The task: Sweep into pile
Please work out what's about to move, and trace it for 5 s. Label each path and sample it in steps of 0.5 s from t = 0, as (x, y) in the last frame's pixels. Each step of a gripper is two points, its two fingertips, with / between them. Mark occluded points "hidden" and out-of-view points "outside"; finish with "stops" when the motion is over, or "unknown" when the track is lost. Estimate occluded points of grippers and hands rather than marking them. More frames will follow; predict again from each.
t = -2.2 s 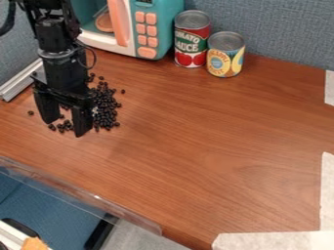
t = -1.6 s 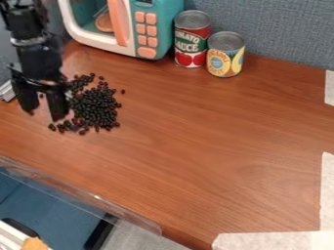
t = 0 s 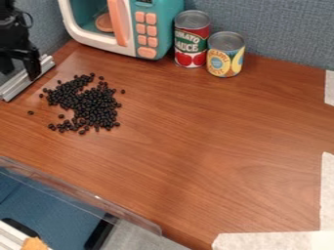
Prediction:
silver metal bar: (26, 78) (26, 79) (26, 79) (43, 87) (70, 97) (83, 93) (59, 72) (48, 75) (57, 80) (83, 91) (67, 84)
black beans: (87, 103) (87, 103) (87, 103) (88, 104) (91, 107) (95, 110) (95, 109) (95, 109) (95, 109) (98, 112) (105, 116)
black robot gripper: (7, 73)/(34, 79) (14, 75)/(32, 81) (16, 76)/(31, 82) (33, 84)/(47, 90) (59, 93)/(73, 99) (73, 88)/(87, 96) (48, 68)/(62, 74) (39, 72)/(52, 79) (49, 77)/(63, 84) (74, 88)/(88, 96) (58, 82)/(72, 90)

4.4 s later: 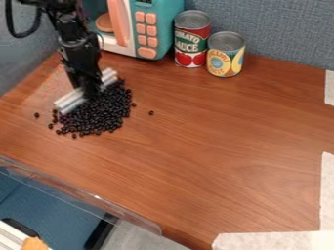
silver metal bar: (86, 92) (70, 86) (54, 80) (36, 79) (24, 98) (42, 118) (67, 131) (74, 123) (73, 108) (76, 91) (93, 82)
black beans: (97, 111) (103, 115) (110, 119) (115, 122) (115, 122) (115, 122) (117, 122) (119, 123) (122, 124) stops
black robot gripper: (78, 89)/(91, 98) (61, 83)/(75, 91) (45, 77)/(59, 84) (27, 76)/(41, 83) (14, 97)/(28, 103) (31, 117)/(47, 121) (54, 132)/(72, 133) (61, 126)/(80, 126) (61, 112)/(79, 112) (65, 90)/(81, 94) (83, 79)/(95, 87)

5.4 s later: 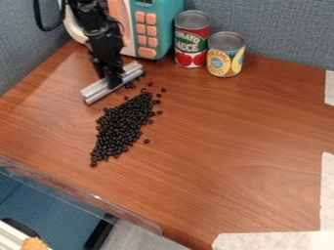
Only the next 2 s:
silver metal bar: (112, 83) (127, 91) (121, 91) (82, 83) (59, 88)
black robot gripper: (104, 80)/(114, 88) (119, 88)/(130, 97) (112, 88)/(123, 97) (72, 79)/(85, 88) (49, 84)/(63, 92)

